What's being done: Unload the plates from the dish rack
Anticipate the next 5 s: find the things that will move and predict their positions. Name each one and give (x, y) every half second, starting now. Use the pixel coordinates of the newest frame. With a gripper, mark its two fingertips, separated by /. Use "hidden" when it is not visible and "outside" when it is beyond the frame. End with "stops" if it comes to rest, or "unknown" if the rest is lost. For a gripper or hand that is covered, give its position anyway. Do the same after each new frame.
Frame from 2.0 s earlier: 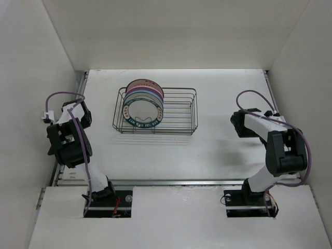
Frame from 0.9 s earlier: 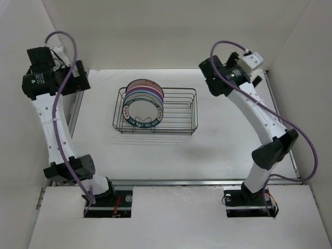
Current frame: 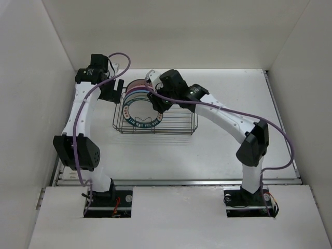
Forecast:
teal-rimmed white plate: (143, 113) (143, 111) (142, 107) (187, 73) (216, 88) (219, 109) stops
robot's left gripper: (99, 99)/(116, 102) (111, 111)/(119, 111) (116, 112)/(117, 112) (115, 112)/(116, 112) (115, 112)/(116, 112) (115, 112)/(116, 112) (114, 113)/(117, 113) (117, 119)/(118, 118) stops
robot's right gripper: (155, 107)/(160, 102) (152, 109)/(156, 105) (156, 104)/(156, 104) (183, 67)/(183, 67) (230, 110)/(230, 110) (225, 121)/(226, 123) (227, 110)/(236, 118) (162, 101)/(168, 98) (151, 104)/(158, 100) (152, 100)/(159, 97) (155, 105)/(161, 102)

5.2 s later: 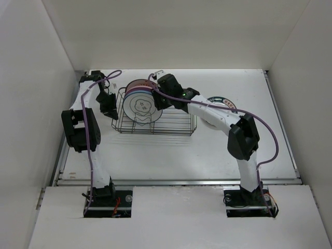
teal-rimmed white plate: (219, 112) (219, 112) (219, 112) (217, 111) (214, 110) (212, 109) hidden hidden hidden hidden hidden
white plate with black line pattern: (143, 108) (140, 106) (141, 96) (166, 96) (204, 104) (216, 109) (212, 109) stops
robot's left gripper: (116, 119)/(118, 119) (116, 119)/(118, 119) (115, 119)/(117, 118) (115, 119)/(116, 118) (115, 118)/(116, 118) (115, 118)/(116, 118) (115, 119)/(117, 118) (113, 119)/(117, 118) (99, 97)/(117, 99) (122, 96)/(132, 101) (126, 97)/(130, 99)
robot's right gripper: (155, 105)/(161, 103) (157, 105)/(158, 105) (160, 102)/(160, 102) (181, 75)/(181, 75) (228, 113)/(228, 114) (221, 113)/(230, 126) (171, 101)/(187, 98) (151, 100)/(161, 95) (166, 83)/(180, 82) (192, 92)/(204, 96) (191, 103)/(198, 105)

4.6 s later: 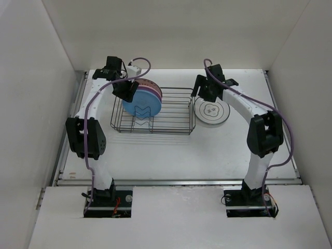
blue plate: (142, 104) (143, 100) (144, 97) (141, 91) (139, 86) (144, 93) (141, 138) (138, 148) (138, 147) (139, 149) (140, 156)
pink plate: (142, 99) (144, 97) (145, 94) (142, 95) (140, 94) hidden (141, 85) (141, 85) (141, 85) (138, 90) (132, 99)
plate with orange sunburst pattern: (143, 93) (144, 91) (145, 90) (143, 89) (141, 89) (142, 82) (142, 80) (142, 79) (142, 79) (138, 85) (133, 93)
black wire dish rack: (154, 110) (155, 109) (157, 108) (153, 107) (150, 105) (150, 100) (151, 98) (151, 98) (151, 97) (149, 101) (148, 109)
robot's left gripper: (124, 96)/(132, 101) (126, 97)/(129, 98) (125, 96)/(127, 97) (120, 94)/(121, 94) (117, 85)/(119, 85) (122, 93)/(124, 93) (122, 136)/(123, 136) (120, 144)/(121, 145) (119, 135)/(123, 137) (118, 100)/(123, 104) (119, 91)/(124, 94)
robot's right gripper: (192, 96)/(204, 99) (192, 103)/(196, 105) (193, 103)/(194, 103) (189, 105)/(189, 105) (190, 102)/(191, 102) (189, 97)/(189, 97) (189, 95)/(189, 95) (189, 96)/(189, 96) (189, 95)/(189, 95) (186, 93)/(186, 93) (181, 99)/(181, 99)

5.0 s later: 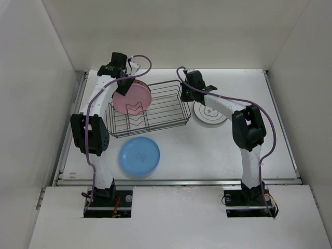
pink plate: (132, 99) (132, 99) (131, 99) (129, 98) (129, 93) (137, 87) (134, 87) (131, 80) (137, 139) (139, 156) (140, 158)
plate with orange sunburst pattern: (133, 93) (133, 93) hidden hidden (130, 92) (130, 95) (130, 95) (136, 88) (146, 76) (146, 76) (140, 80)
black wire dish rack: (148, 109) (148, 109) (148, 111) (147, 111) (145, 108) (145, 109) (144, 109) (145, 103) (151, 94) (151, 94) (150, 97)
robot's left gripper: (119, 91)/(124, 94) (118, 92)/(122, 95) (115, 93)/(120, 95) (112, 91)/(116, 93) (107, 89)/(110, 90) (116, 81)/(118, 82) (113, 82)/(114, 83) (109, 81)/(110, 81) (121, 129)/(121, 129) (121, 138)/(126, 145) (108, 105)/(122, 111)
robot's right gripper: (181, 99)/(181, 99) (181, 99)/(181, 99) (180, 100)/(180, 100) (180, 100)/(180, 100) (180, 99)/(180, 99) (181, 100)/(181, 100) (181, 101)/(181, 101) (184, 100)/(184, 100) (191, 95)/(191, 95) (191, 95)/(191, 95) (187, 94)/(187, 94)

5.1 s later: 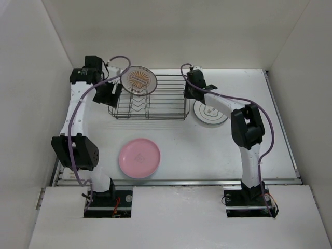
plate with orange sunburst pattern: (139, 81) (133, 91) (133, 91) (133, 91) (133, 90) (133, 91) (133, 93) (133, 90) (133, 87) (142, 62) (209, 62)
black wire dish rack: (149, 97) (146, 106) stops
robot's left gripper: (102, 103)/(117, 107) (106, 111)/(110, 112) stops
robot's right gripper: (186, 95)/(186, 95) (175, 99)/(187, 97) (150, 82)/(162, 77) (146, 92)/(146, 92) (144, 84)/(153, 80) (146, 81)/(151, 79) (145, 84)/(155, 81) (146, 84)/(155, 79) (147, 88)/(148, 88) (155, 70)/(155, 70) (215, 68)/(215, 68)

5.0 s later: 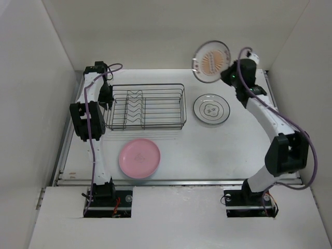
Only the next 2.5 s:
plate with orange sunburst pattern: (212, 62) (216, 106) (212, 108) stops
robot's left gripper: (108, 109)/(110, 109) (103, 105)/(111, 105) (89, 93)/(105, 93) (67, 98)/(85, 94) (70, 102)/(89, 98) unknown
robot's right gripper: (220, 72)/(221, 73) (225, 114)/(227, 115) (238, 98)/(251, 109) (317, 93)/(326, 117) (315, 98)/(324, 122) unknown

